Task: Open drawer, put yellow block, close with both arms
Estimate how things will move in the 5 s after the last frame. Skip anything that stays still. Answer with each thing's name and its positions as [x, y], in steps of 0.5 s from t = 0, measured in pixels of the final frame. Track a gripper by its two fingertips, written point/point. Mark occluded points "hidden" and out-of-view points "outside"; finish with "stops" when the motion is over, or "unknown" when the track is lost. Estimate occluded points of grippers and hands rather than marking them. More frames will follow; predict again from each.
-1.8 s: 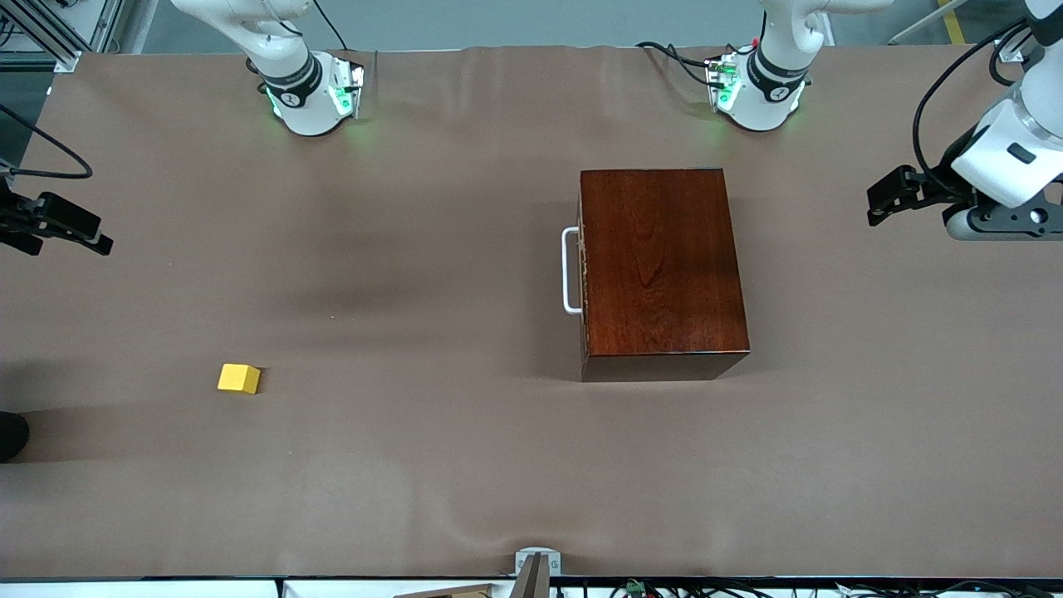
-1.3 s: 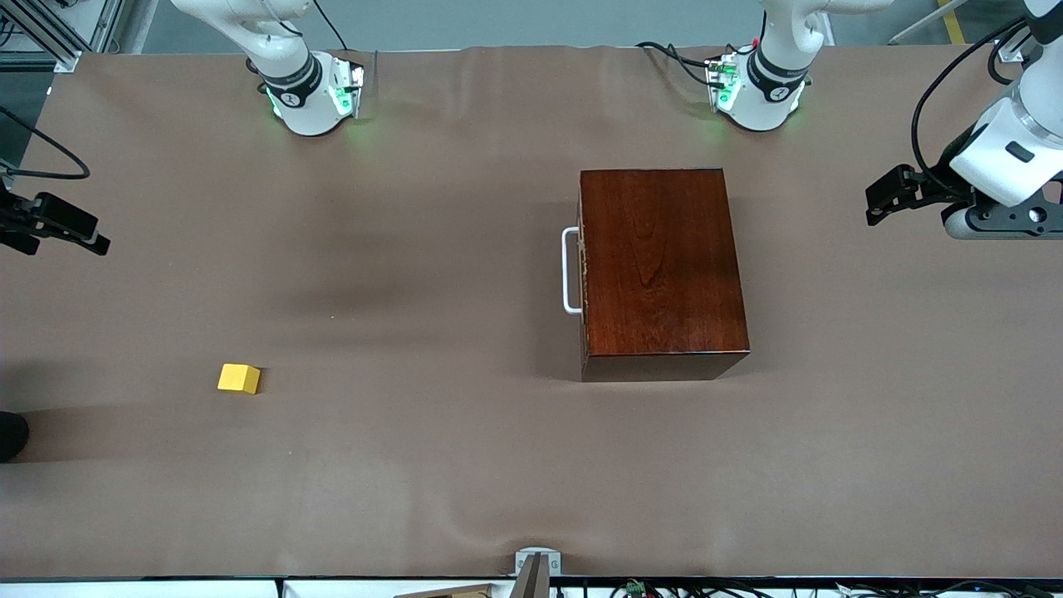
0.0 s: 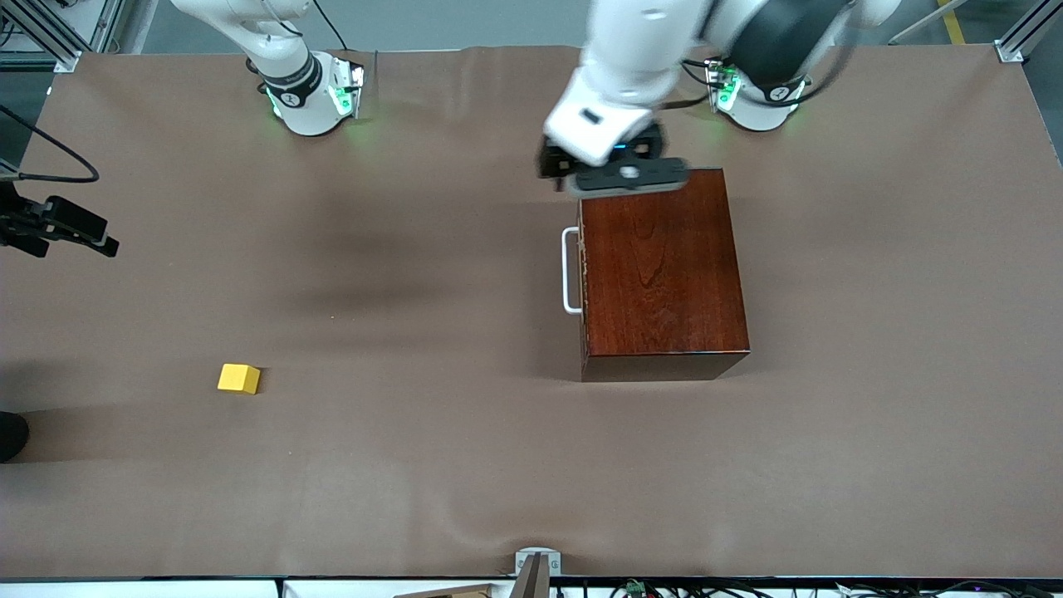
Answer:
wooden drawer with white handle: [648, 272] [648, 272] [648, 272] [648, 272] [648, 272] [648, 272] [644, 272] [637, 272] [625, 272] [612, 272] [599, 272]
robot's left gripper: [561, 187]/[623, 181] [507, 201]/[564, 193] [509, 239]/[561, 231] [506, 264]/[556, 257] [516, 274]/[564, 269] [521, 274]/[567, 269] [522, 274]/[567, 270] [510, 276]/[555, 272] [495, 277]/[541, 272] [487, 276]/[532, 272] [471, 275]/[518, 272]
robot's right gripper: [48, 251]/[113, 250] [56, 255]/[120, 254] [64, 264]/[127, 263] [72, 261]/[135, 260] [47, 244]/[115, 244] [68, 243]/[137, 239] [86, 248]/[152, 244] [102, 239]/[167, 233] [106, 233]/[171, 227] [106, 235]/[170, 229] [119, 271]/[182, 266]

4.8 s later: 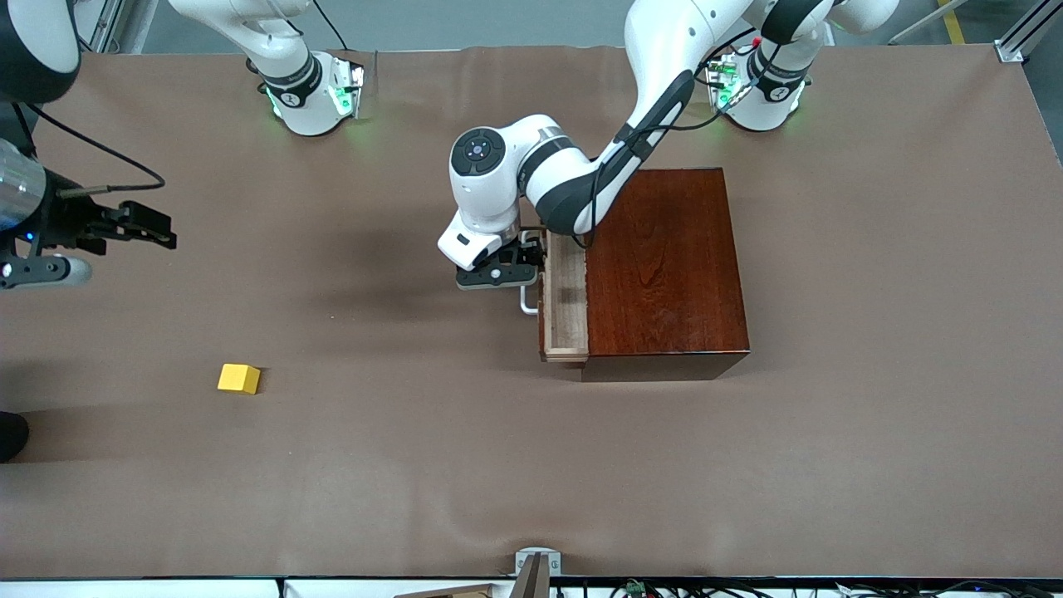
yellow block: [239, 379] [239, 379] [239, 379] [239, 379] [239, 379] [239, 379] [239, 379] [238, 380] [232, 388] [228, 411] [269, 403]
wooden drawer with white handle: [606, 272] [591, 272] [578, 272] stops
robot's left gripper: [479, 276]/[525, 272] [464, 274]/[510, 272] [449, 273]/[496, 272] [438, 273]/[486, 273] [477, 272]/[532, 262] [666, 236]/[733, 223] [814, 241]/[881, 231] [868, 257]/[931, 251] [861, 258]/[924, 252] stops
robot's right gripper: [107, 247]/[172, 241] [141, 305]/[199, 302] [175, 346]/[226, 345] [193, 366]/[241, 365] [207, 372]/[254, 371] [206, 375]/[251, 375] [217, 366]/[260, 367] [221, 379]/[251, 380] [217, 387]/[243, 387] [211, 428]/[240, 417] [225, 417]/[251, 396]

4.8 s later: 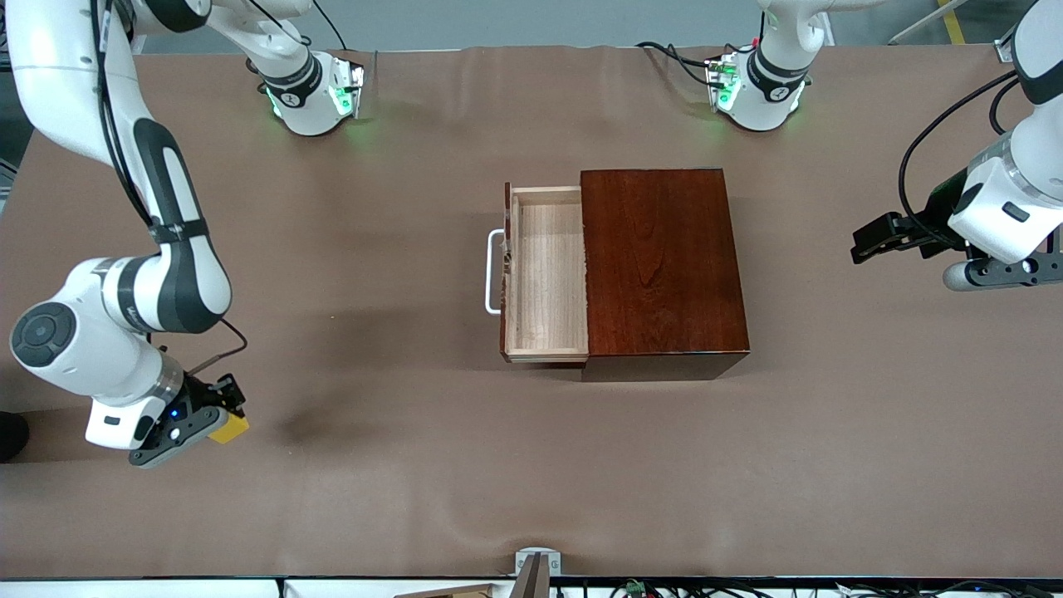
yellow block: [226, 424] [316, 382] [406, 340] [466, 305] [501, 284] [524, 279] [540, 274] stops
robot's right gripper: [209, 431]/[237, 414] [272, 400]/[293, 375] [389, 361]/[395, 330] [482, 300]/[476, 272] [504, 295]/[497, 267] [534, 287]/[527, 261] [546, 288]/[539, 263] [550, 291]/[542, 252] [543, 297]/[537, 252] [501, 308]/[506, 259] [391, 367]/[415, 316]

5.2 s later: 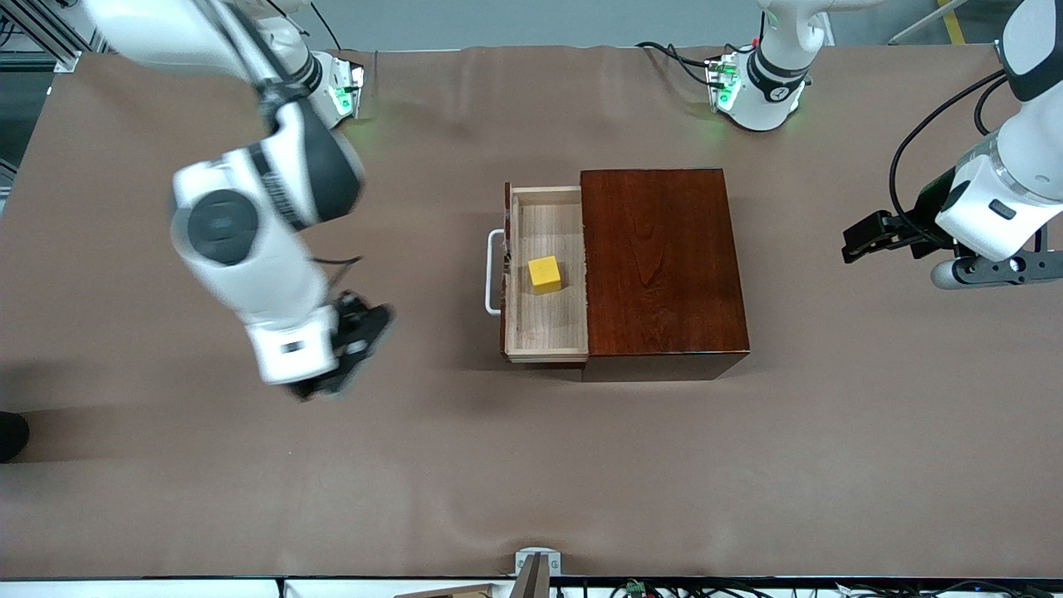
wooden drawer with white handle: [571, 272] [571, 272] [571, 272] [571, 272] [571, 272] [571, 272] [571, 272] [571, 272] [572, 272] [591, 272] [626, 272]
robot's left gripper: [848, 258]/[912, 253] [759, 224]/[827, 233] [602, 144]/[662, 174] [518, 139]/[552, 190] [486, 174]/[488, 227] [480, 229]/[477, 276] [489, 253]/[488, 300] [483, 260]/[482, 305] [494, 257]/[493, 302] [506, 254]/[505, 299] [554, 248]/[556, 294]
robot's right gripper: [323, 389]/[360, 340] [163, 390]/[223, 352] [108, 313]/[179, 295] [24, 255]/[96, 251] [25, 215]/[93, 217] [39, 212]/[102, 216] [36, 211]/[101, 213] [40, 211]/[106, 213] [46, 210]/[111, 212] stops

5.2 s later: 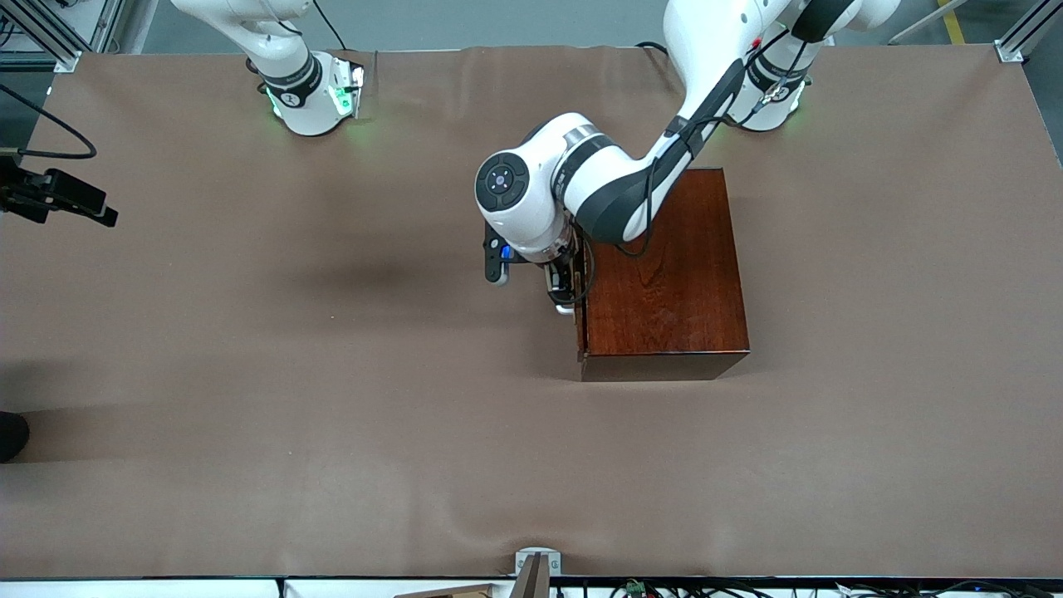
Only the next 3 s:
robot's left gripper: [566, 246]/[569, 292] [577, 245]/[579, 292] [555, 254]/[562, 299] [581, 255]/[615, 299] [770, 244]/[837, 278] [874, 222]/[945, 241] [872, 200]/[941, 208]
robot's right gripper: [49, 217]/[113, 220] [43, 216]/[108, 220] [27, 214]/[94, 218] stops

